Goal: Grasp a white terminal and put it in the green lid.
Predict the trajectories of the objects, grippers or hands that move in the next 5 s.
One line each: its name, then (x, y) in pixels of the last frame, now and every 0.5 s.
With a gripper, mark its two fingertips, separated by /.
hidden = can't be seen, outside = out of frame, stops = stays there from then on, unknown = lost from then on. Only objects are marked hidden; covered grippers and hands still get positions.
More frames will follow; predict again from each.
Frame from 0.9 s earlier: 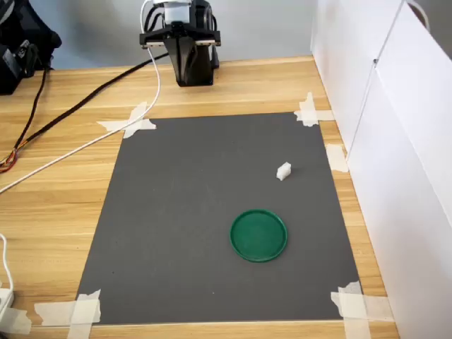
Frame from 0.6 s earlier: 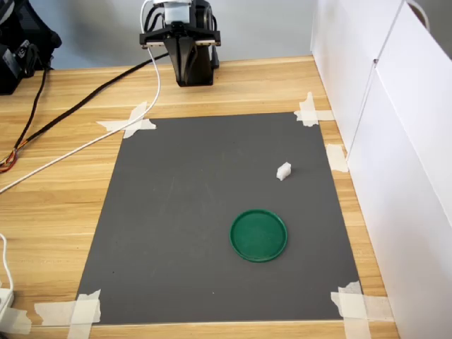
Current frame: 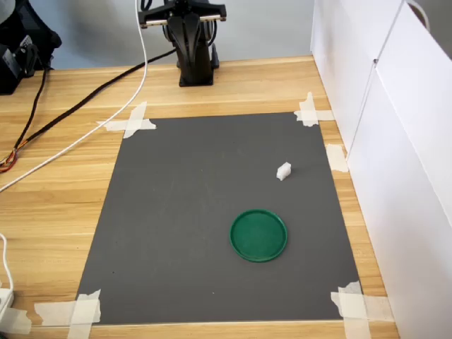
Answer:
gripper: (191, 68)/(191, 68) (217, 55)/(217, 55) (269, 60)/(269, 60) (293, 77)/(282, 89) (294, 93)/(273, 116) (298, 124)/(279, 148) (302, 140)/(283, 165) (300, 142)/(281, 167) (297, 136)/(277, 161) (294, 138)/(275, 163) (294, 150)/(278, 174)

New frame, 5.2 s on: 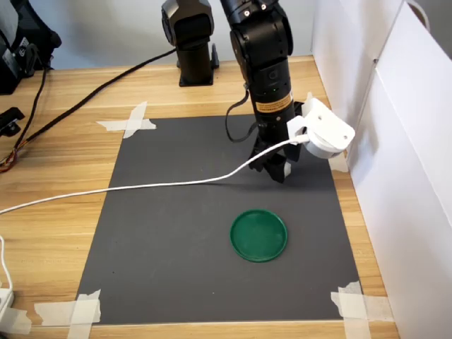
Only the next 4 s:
white terminal: (284, 171) (284, 170) (284, 170) (259, 203) (253, 223) stops
gripper: (294, 154)/(278, 178) (291, 160)/(277, 179) (288, 160)/(278, 174) (262, 197)/(248, 211) (259, 215)/(246, 229) (273, 204)/(251, 230) (228, 108)/(215, 112) (168, 0)/(168, 0) (178, 51)/(178, 51)

